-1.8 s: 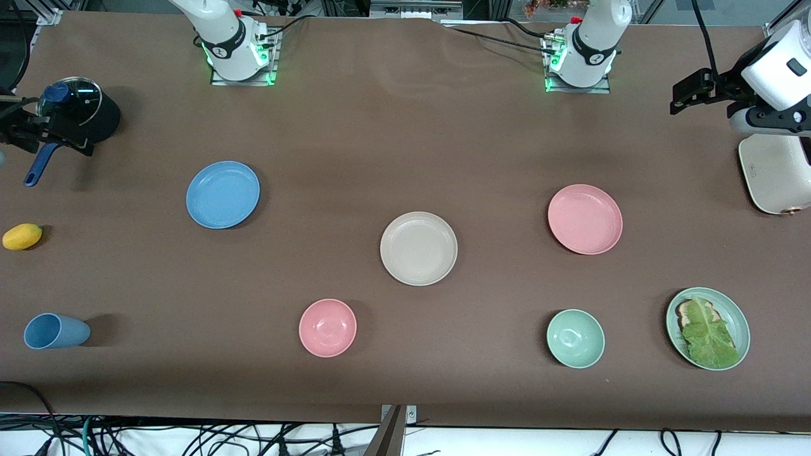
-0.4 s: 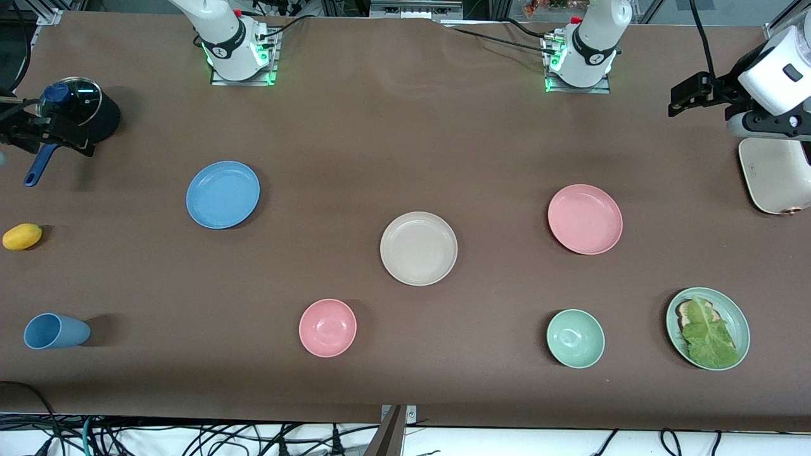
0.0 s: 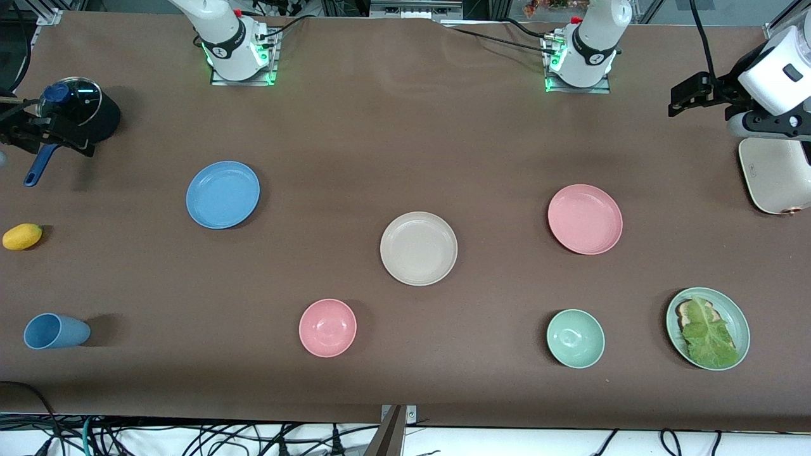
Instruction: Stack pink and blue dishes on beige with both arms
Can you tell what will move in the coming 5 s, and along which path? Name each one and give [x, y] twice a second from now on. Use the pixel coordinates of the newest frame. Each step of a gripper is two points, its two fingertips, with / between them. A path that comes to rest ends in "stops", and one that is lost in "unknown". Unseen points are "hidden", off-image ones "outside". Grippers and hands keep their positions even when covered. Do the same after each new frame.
robot's left gripper: [671, 111]/[723, 114] [672, 111]/[723, 114] [670, 116]/[721, 119] [656, 135]/[704, 139] [639, 179]/[684, 183] [622, 201]/[663, 203] [640, 219]/[678, 220] [636, 225]/[671, 227] [629, 227]/[662, 229] [622, 225]/[651, 227] [610, 222]/[637, 227]

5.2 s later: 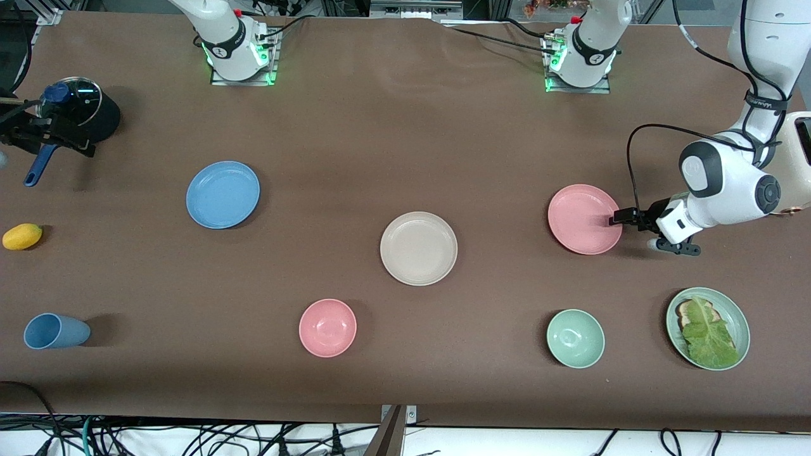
pink plate: [585, 219] [586, 219] [586, 221] [587, 221] [589, 216] [590, 215] [531, 218] [490, 222] [454, 228] [423, 235] [421, 248]
robot's left gripper: [611, 222]/[638, 228] [610, 223]/[636, 228] [614, 225]/[625, 228] [618, 226]/[619, 226] [622, 220]/[623, 221] [627, 221]/[629, 222] [569, 221]/[571, 221] [522, 217]/[523, 217] [472, 216]/[473, 216] [457, 225]/[459, 225] [454, 239]/[456, 238]

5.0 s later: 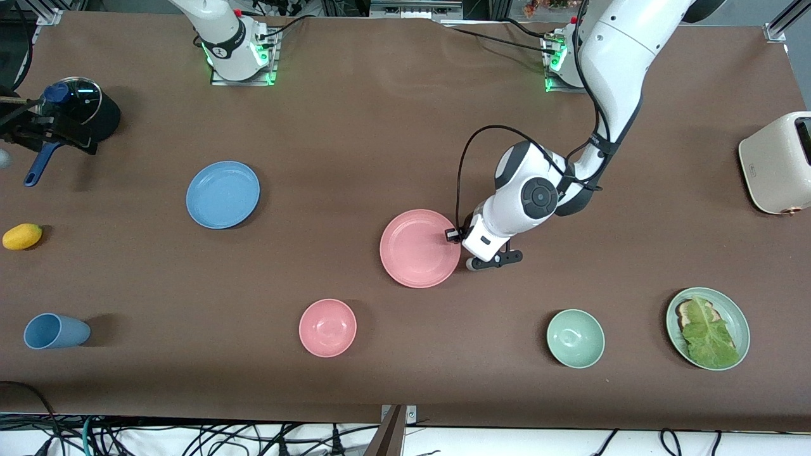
blue plate: [223, 195] [223, 195] [223, 195] [223, 195] [223, 195] [223, 195] [223, 195] [223, 195] [223, 195] [225, 199] [238, 204]
robot's left gripper: [454, 239]/[455, 239] [454, 240]/[455, 240] [454, 241]/[458, 241] [451, 246]/[471, 244] [499, 254]/[525, 256] [557, 265]/[587, 272] [608, 267]/[644, 276] [634, 245]/[674, 253] [669, 213]/[715, 221] [690, 171]/[738, 179] [684, 146]/[731, 155]
robot's right gripper: [42, 148]/[92, 150] [43, 147]/[92, 150] [43, 147]/[93, 150] [43, 147]/[93, 150] [77, 166]/[121, 170] [122, 195]/[157, 200] [150, 187]/[179, 190] [171, 195]/[192, 196] [187, 196]/[199, 195] [194, 196]/[195, 196] [198, 205]/[199, 205]

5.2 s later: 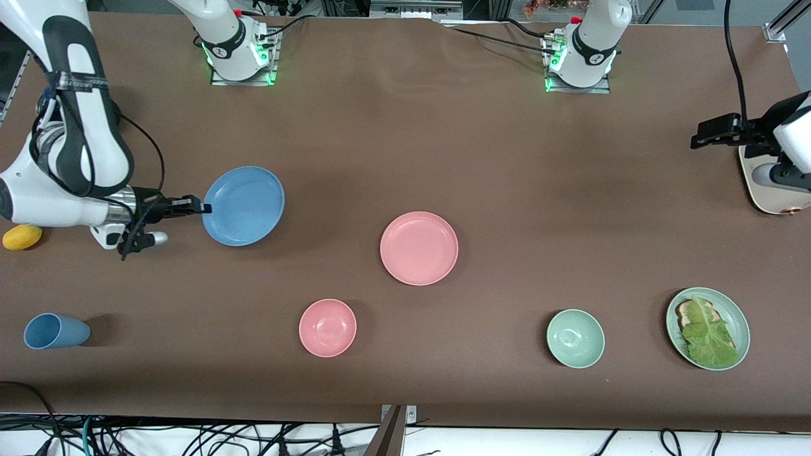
blue plate: [243, 205] [320, 223] [397, 257] [423, 250] stops
robot's left gripper: [693, 143]/[743, 152] [683, 133]/[732, 140] [675, 115]/[723, 124] [664, 114]/[711, 123] [657, 113]/[704, 123] [659, 114]/[706, 124] [657, 128]/[703, 138] [658, 139]/[705, 148] [657, 140]/[704, 150] [650, 143]/[696, 153] [650, 143]/[697, 153]
robot's right gripper: [207, 209]/[208, 209] [278, 219]/[279, 219] [358, 245]/[360, 245] [386, 240]/[388, 240] [376, 235]/[378, 235] [377, 234]/[379, 234] [368, 234]/[385, 235] [301, 239]/[338, 246] [192, 201]/[236, 205] [112, 181]/[160, 186] [70, 162]/[120, 164]

